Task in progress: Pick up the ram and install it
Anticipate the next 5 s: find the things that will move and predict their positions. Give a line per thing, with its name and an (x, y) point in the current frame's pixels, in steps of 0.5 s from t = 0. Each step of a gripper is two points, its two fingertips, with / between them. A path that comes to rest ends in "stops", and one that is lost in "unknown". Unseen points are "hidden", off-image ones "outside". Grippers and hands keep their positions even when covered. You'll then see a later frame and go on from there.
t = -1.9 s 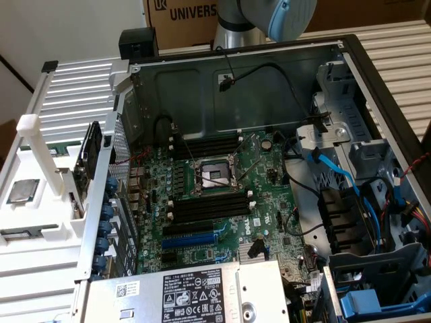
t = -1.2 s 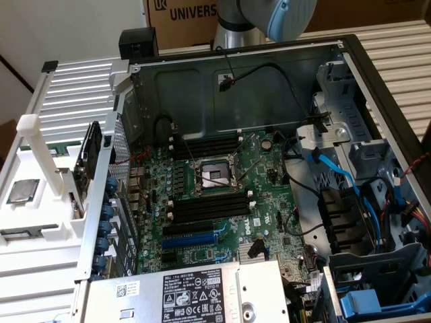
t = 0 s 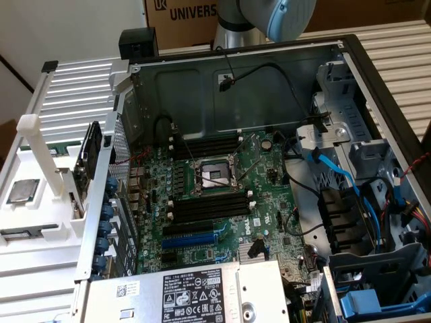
black robot gripper: outside outside outside outside (1, 178)/(4, 171) (5, 188)/(10, 181) (10, 197)/(14, 190) (14, 204)/(18, 197) (17, 211)/(22, 204) (18, 214)/(23, 206) (19, 215)/(24, 206)

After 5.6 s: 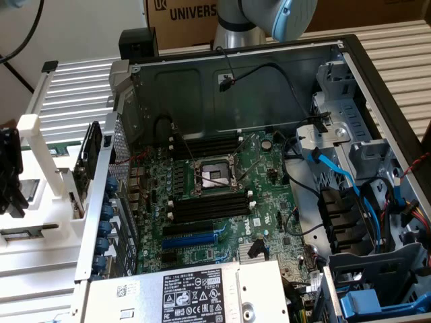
black robot gripper: (19, 217)/(24, 207) (19, 219)/(25, 207) (19, 221)/(25, 209) (19, 223)/(25, 210) (19, 223)/(25, 211) (20, 224)/(25, 212) (20, 225)/(26, 212) (21, 225)/(26, 213) (22, 226)/(27, 213) (24, 228)/(29, 216) (26, 231)/(30, 219)

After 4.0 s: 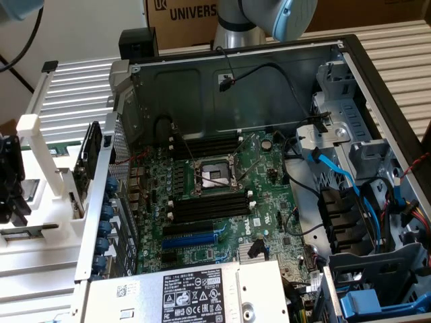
green RAM stick: (28, 232) (28, 232) (28, 232) (28, 232) (28, 232) (28, 232) (28, 232) (28, 232) (28, 232) (27, 230) (23, 222)
black robot gripper: (22, 226)/(27, 213) (24, 228)/(29, 216) (26, 231)/(30, 219) (27, 233)/(31, 221) (28, 235)/(32, 223) (29, 237)/(34, 225) (31, 236)/(34, 228) (32, 235)/(33, 231) (32, 235)/(33, 231) (30, 233)/(32, 229) (23, 223)/(25, 219)

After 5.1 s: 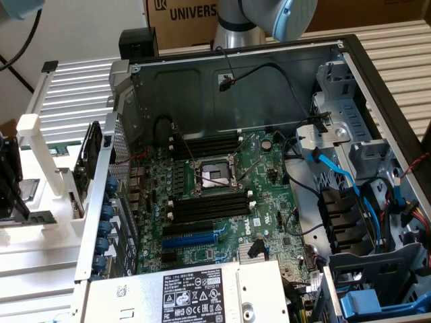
green RAM stick: (22, 220) (14, 206) (6, 193) (3, 189) (3, 186) (4, 177) (4, 165) (5, 153) (8, 143) (15, 131) (24, 117)
black robot gripper: (22, 221)/(24, 217) (13, 206)/(15, 202) (5, 193)/(7, 189) (3, 188)/(5, 184) (2, 185)/(4, 181) (4, 176)/(6, 172) (4, 164)/(6, 160) (5, 151)/(7, 147) (9, 142)/(11, 138) (17, 129)/(19, 125) (28, 115)/(30, 111)

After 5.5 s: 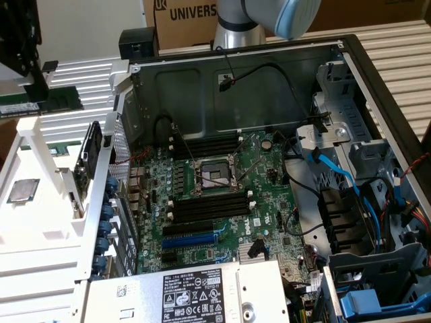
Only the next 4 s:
green RAM stick: (33, 103) (45, 95) (59, 88) (75, 83) (93, 81) (110, 79) (129, 77) (148, 76) (166, 77)
black robot gripper: (38, 101)/(40, 97) (51, 93)/(53, 88) (66, 86)/(67, 82) (84, 81)/(86, 77) (101, 79)/(103, 75) (119, 77)/(120, 73) (139, 75)/(140, 71) (158, 74)/(159, 70) (176, 75)/(177, 72)

